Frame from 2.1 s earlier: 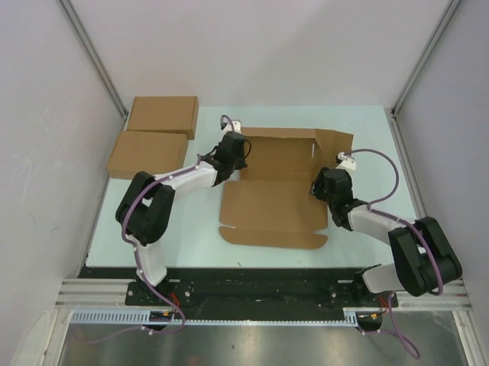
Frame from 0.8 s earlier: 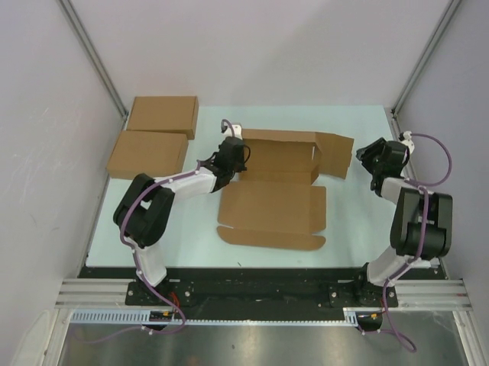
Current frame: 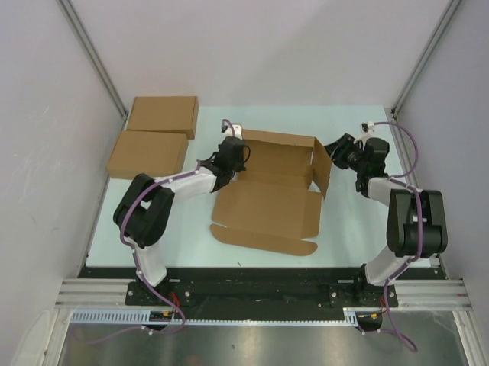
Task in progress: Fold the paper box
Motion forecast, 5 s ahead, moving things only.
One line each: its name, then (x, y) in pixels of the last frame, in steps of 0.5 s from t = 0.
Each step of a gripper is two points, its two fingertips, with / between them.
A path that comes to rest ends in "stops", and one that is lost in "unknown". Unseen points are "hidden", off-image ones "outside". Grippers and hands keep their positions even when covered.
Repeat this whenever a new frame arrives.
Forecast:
open brown cardboard box: (270, 191) (261, 195) (254, 198) (255, 193) (252, 192) (250, 190) (252, 189) (255, 188) (258, 187) stops
robot's left gripper: (237, 159)/(237, 159) (233, 159)/(233, 159) (229, 160)/(229, 160) (222, 160)/(222, 160) (221, 161)/(221, 161) (221, 160)/(221, 160) (221, 160)/(221, 160) (221, 160)/(221, 160) (222, 160)/(222, 160) (220, 161)/(220, 161) (218, 165)/(218, 165)
robot's right gripper: (319, 148)/(326, 152) (313, 161)/(321, 164) (308, 173)/(317, 173) (310, 175)/(319, 176) (305, 174)/(313, 175) (293, 167)/(300, 167) (298, 166)/(306, 166) (312, 156)/(320, 157) (318, 170)/(319, 170) (305, 209)/(305, 209) (308, 208)/(308, 208)

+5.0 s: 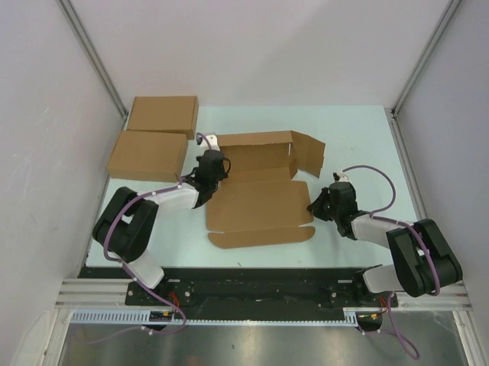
robot's right gripper: (308, 207)/(308, 207) (310, 200)/(311, 201) (340, 176)/(341, 177) (325, 158)/(326, 158) (324, 156)/(330, 159) (326, 157)/(341, 160) (319, 161)/(330, 162) (317, 159)/(318, 159) (308, 160)/(308, 160) (291, 163)/(291, 163) (282, 173)/(287, 173)

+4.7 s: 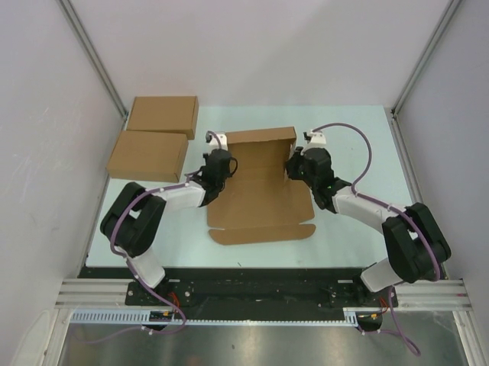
open brown cardboard box: (259, 187) (261, 190) (260, 190) (260, 190) (260, 190) (260, 190) (259, 190) (260, 189) (263, 187) (270, 185) (272, 184)
robot's left gripper: (221, 163)/(221, 163) (221, 163)/(221, 163) (222, 163)/(222, 163) (222, 163)/(222, 163) (222, 163)/(222, 163) (222, 163)/(222, 163) (222, 163)/(222, 163) (222, 162)/(222, 162) (226, 163)/(226, 163) (232, 163)/(232, 163) (233, 161)/(233, 161)
robot's right gripper: (286, 163)/(287, 163) (285, 178)/(291, 178) (284, 178)/(296, 177) (286, 173)/(302, 170) (326, 162)/(340, 164) (307, 176)/(319, 177) (293, 171)/(304, 170) (289, 164)/(301, 162) (285, 160)/(299, 157) (292, 150)/(302, 149) (301, 148)/(302, 148)

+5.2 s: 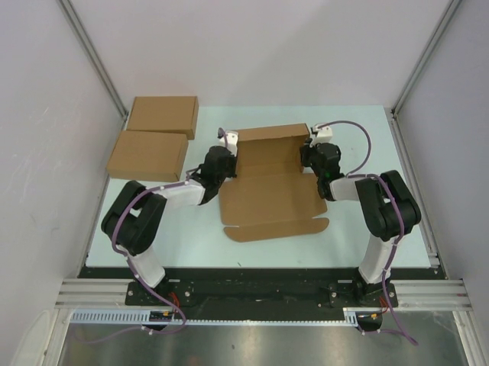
robot's right gripper: (301, 148)/(303, 148) (303, 145)/(305, 145) (307, 146)/(309, 146) (308, 152)/(309, 152) (307, 154)/(307, 154) (307, 155)/(307, 155) (296, 159)/(304, 160) (293, 157)/(309, 159) (315, 130)/(333, 138) (299, 127)/(311, 135) (294, 128)/(306, 134)

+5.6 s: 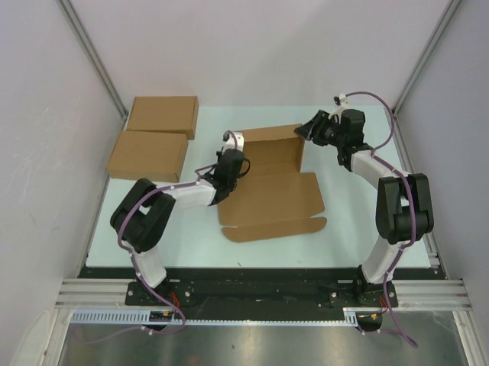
robot's left gripper: (228, 161)/(229, 161) (212, 162)/(227, 164) (191, 154)/(217, 149) (210, 150)/(227, 141) (219, 151)/(232, 142) (222, 151)/(229, 145) (222, 145)/(223, 144) (221, 148)/(224, 145) (221, 150)/(225, 146) (200, 145)/(207, 138) (183, 164)/(193, 157)
robot's right gripper: (296, 130)/(303, 133) (295, 131)/(301, 133) (294, 131)/(300, 133) (294, 132)/(299, 134) (295, 133)/(300, 134) (295, 133)/(299, 134) (295, 133)/(299, 134) (295, 134)/(301, 135) (297, 134)/(315, 139) (298, 158)/(318, 159) (296, 160)/(316, 160)

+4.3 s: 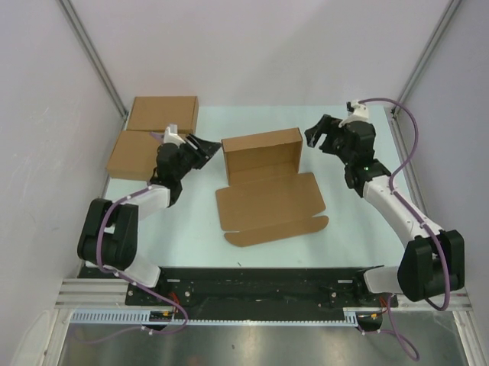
open brown cardboard box: (268, 189) (268, 189) (270, 188) (270, 183) stops
robot's left gripper: (213, 150)/(219, 144) (184, 153)/(193, 146) (184, 170)/(194, 162) (190, 168)/(199, 161) (189, 156)/(199, 147) (185, 148)/(198, 140) (228, 139)/(251, 155) (254, 141)/(261, 159) (267, 135)/(269, 140) (265, 136)/(265, 136) (265, 114)/(265, 114)
robot's right gripper: (306, 132)/(326, 136) (298, 165)/(318, 166) (299, 152)/(308, 153) (303, 145)/(303, 145) (307, 151)/(319, 156) (304, 137)/(319, 140) (319, 138)/(335, 141) (320, 145)/(336, 149) (320, 147)/(335, 151) (321, 148)/(335, 151) (330, 139)/(345, 143)

